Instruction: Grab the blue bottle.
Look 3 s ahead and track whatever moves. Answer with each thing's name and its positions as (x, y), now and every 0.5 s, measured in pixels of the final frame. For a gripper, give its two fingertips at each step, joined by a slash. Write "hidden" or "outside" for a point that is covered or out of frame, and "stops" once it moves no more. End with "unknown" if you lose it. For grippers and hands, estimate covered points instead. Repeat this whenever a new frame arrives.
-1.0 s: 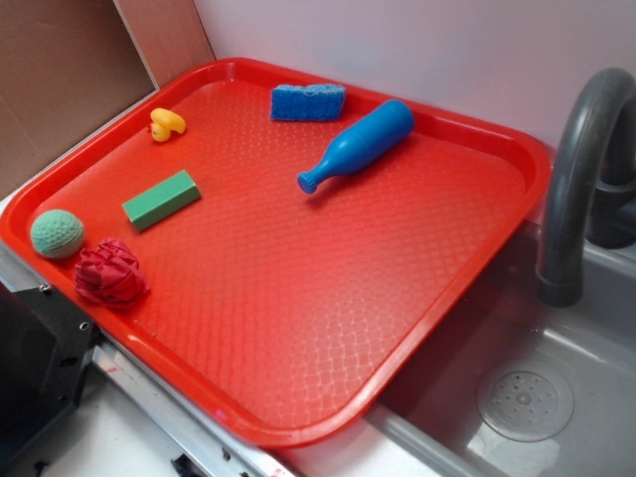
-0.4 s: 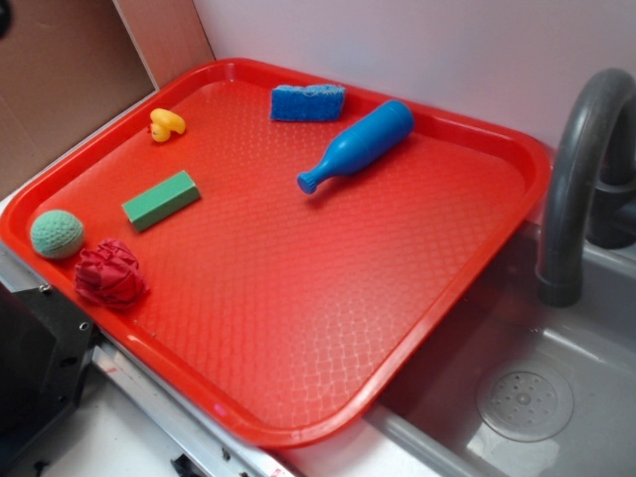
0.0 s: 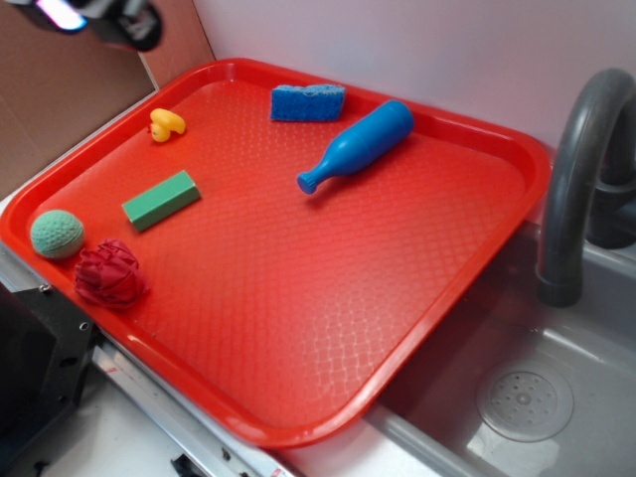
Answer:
blue plastic bottle: (362, 143) (362, 143) (362, 143) (361, 143) (332, 122) (266, 73) (227, 43)
robot's right gripper: (97, 27)/(154, 38) (241, 77)/(300, 93) (306, 109)/(362, 125) (344, 138)/(397, 156) (348, 147)/(389, 162) (303, 101)/(343, 108) (181, 43)/(219, 44)

